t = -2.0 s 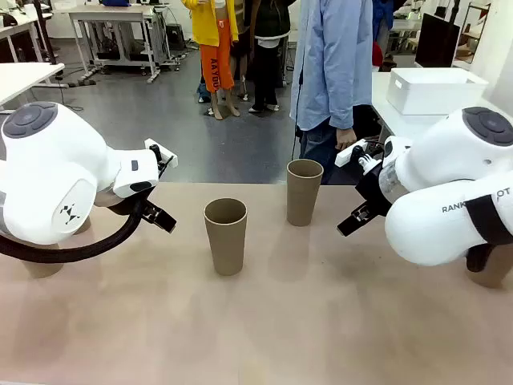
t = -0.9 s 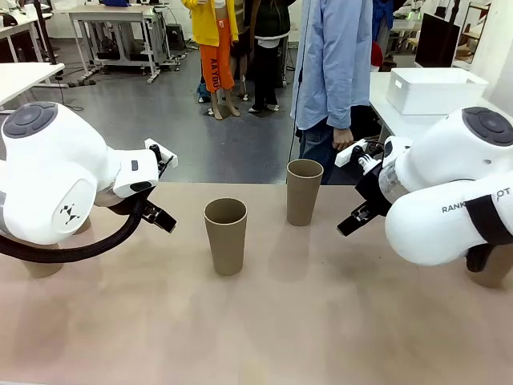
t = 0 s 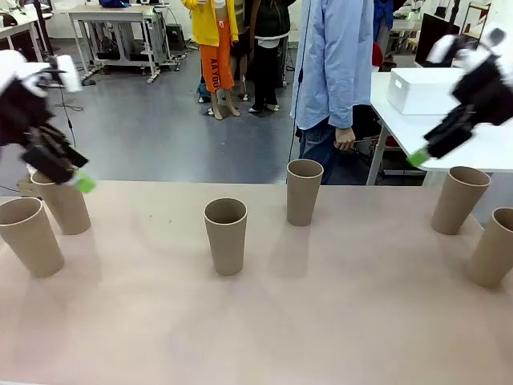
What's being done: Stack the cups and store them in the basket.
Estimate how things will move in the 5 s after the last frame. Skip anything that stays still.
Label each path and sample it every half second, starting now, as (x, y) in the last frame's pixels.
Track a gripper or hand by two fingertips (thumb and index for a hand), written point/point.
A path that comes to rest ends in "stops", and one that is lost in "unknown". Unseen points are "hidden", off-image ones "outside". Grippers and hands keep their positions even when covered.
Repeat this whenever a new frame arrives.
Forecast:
hand on the left: (354, 145)/(347, 148) (352, 144)/(345, 148) (350, 144)/(344, 147) (350, 144)/(343, 147) (345, 142)/(339, 146) (313, 145)/(307, 148) (277, 154)/(272, 157) (243, 167)/(238, 169) (215, 178)/(210, 179) (207, 181)/(202, 182) (211, 184)/(206, 186)
hand on the right: outside outside outside outside outside (337, 130)/(340, 132) (331, 141)/(334, 143) (320, 158)/(323, 161) (311, 173)/(315, 177) (310, 174)/(314, 178) (314, 176)/(318, 180)
robot's left gripper: (85, 190)/(83, 165) (6, 203)/(23, 172) (13, 200)/(29, 171) (14, 193)/(29, 164) stops
robot's right gripper: (431, 143)/(417, 163) (502, 152)/(504, 175) outside outside stops

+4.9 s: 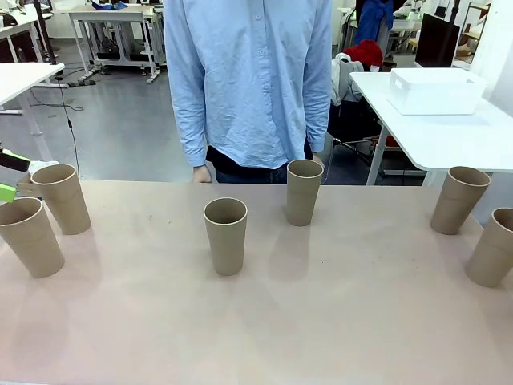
hand on the left: (210, 184)/(204, 187) (215, 182)/(210, 184) (220, 180)/(216, 182) stops
robot's left gripper: (13, 195)/(28, 166) (13, 195)/(28, 166) (9, 190)/(25, 162) outside outside outside outside outside outside outside outside/(10, 216)

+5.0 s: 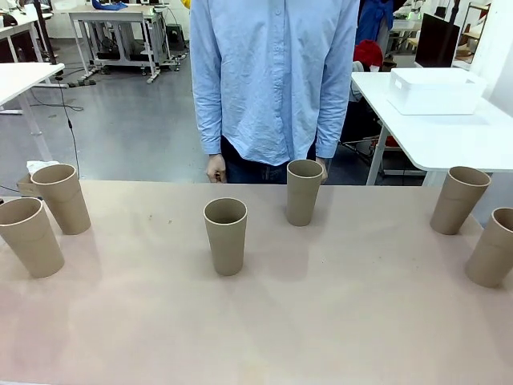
robot's left gripper: outside/(10, 216) outside/(15, 214) outside/(24, 211) outside/(27, 210) outside/(31, 210) (4, 233)/(37, 211) (4, 246)/(40, 223) (16, 257)/(52, 233) (29, 259)/(63, 235) (30, 262)/(63, 237) (35, 261)/(69, 237)
robot's right gripper: outside (511, 229)/outside (495, 234)/outside (494, 236)/outside (488, 236)/outside (487, 237)/outside (487, 238)/outside (484, 237)/outside (480, 242)/outside (473, 244)/(509, 271) (472, 245)/(508, 271)

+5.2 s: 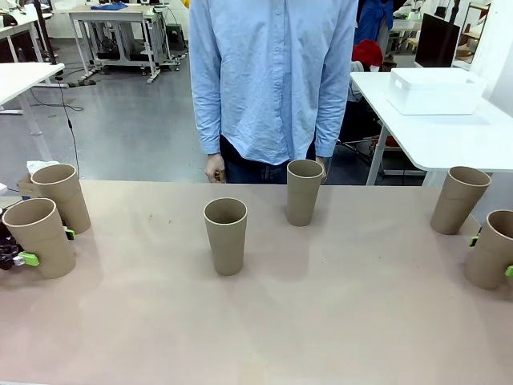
tall brown cup: (42, 237) (45, 237) (45, 234) (45, 233) (51, 226) (62, 206) (72, 187) (98, 197) (113, 206) (115, 209) (118, 213)
tall brown cup: (495, 249) (497, 250) (499, 250) (499, 251) (490, 244) (470, 227) (450, 210) (428, 207) (416, 210) (415, 215) (413, 217)
robot's left gripper: (38, 261)/(72, 236) (44, 258)/(73, 237) (51, 250)/(71, 234) (46, 254)/(74, 232) (49, 244)/(75, 222) (72, 209)/(95, 185) (82, 206)/(105, 181) (108, 221)/(129, 196) (125, 228)/(144, 201) (126, 232)/(143, 206) (129, 236)/(146, 209)
robot's right gripper: (472, 245)/(508, 271) (475, 246)/(506, 269) (477, 247)/(501, 266) (476, 247)/(507, 270) (470, 235)/(499, 258) (432, 200)/(448, 224) (419, 200)/(430, 222) (402, 201)/(413, 223) (386, 204)/(399, 226) (388, 209)/(404, 232) (385, 212)/(401, 235)

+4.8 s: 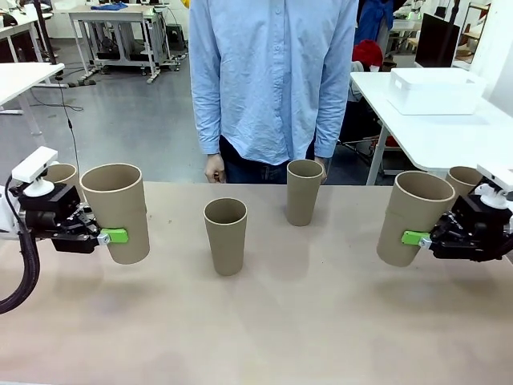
tall brown cup: (63, 199) (63, 199) (63, 199) (63, 199) (63, 199) (63, 199) (63, 199) (50, 157) (27, 86) (63, 70) (99, 112)
tall brown cup: (459, 201) (459, 201) (459, 201) (459, 201) (459, 201) (459, 201) (459, 201) (472, 159) (493, 89) (463, 75) (434, 124)
hand on the left: (224, 180)/(219, 182) (224, 180)/(219, 182) (224, 180)/(219, 182) (185, 166)/(175, 168) (120, 144)/(102, 144) (54, 121)/(29, 120) (72, 163)/(37, 154) (74, 135)/(37, 120) (65, 62)/(31, 41) (103, 51)/(65, 7) (135, 85)/(73, 24)
hand on the right: (319, 179)/(322, 182) (319, 179)/(322, 182) (319, 179)/(322, 182) (351, 167)/(361, 170) (405, 146)/(426, 150) (459, 126)/(491, 130) (446, 161)/(493, 156) (450, 136)/(497, 121) (467, 72)/(503, 45) (432, 60)/(471, 13) (402, 96)/(465, 64)

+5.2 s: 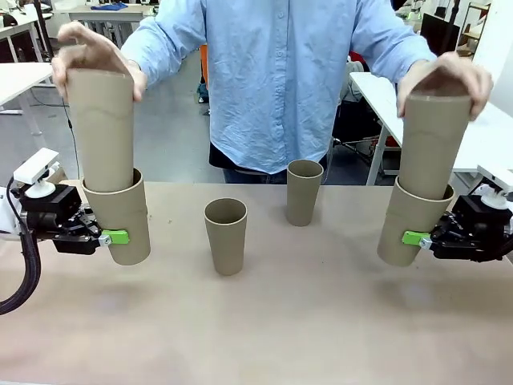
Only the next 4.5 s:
tall brown cup: (103, 135) (113, 188) stops
tall brown cup: (226, 236) (226, 236) (226, 236) (226, 233) (210, 149) (163, 41) (100, 58) (101, 106) (105, 141) (107, 164)
tall brown cup: (303, 192) (303, 192) (303, 192) (304, 188) (350, 113) (427, 43) (453, 98) (446, 136) (438, 158) (434, 169)
tall brown cup: (430, 151) (424, 193) stops
hand on the left: (138, 99)/(62, 37) (150, 148)/(73, 149) (188, 128)/(122, 120) (242, 203)/(242, 220) (222, 118)/(209, 129) (179, 5)/(137, 0) (135, 18)/(68, 0) (135, 68)/(63, 44) (138, 107)/(68, 96) (137, 133)/(68, 132)
hand on the right: (400, 115)/(476, 98) (389, 156)/(464, 157) (350, 134)/(420, 121) (294, 177)/(309, 187) (340, 86)/(366, 100) (404, 19)/(458, 11) (422, 67)/(502, 40) (416, 104)/(492, 90) (408, 130)/(479, 125) (406, 143)/(475, 144)

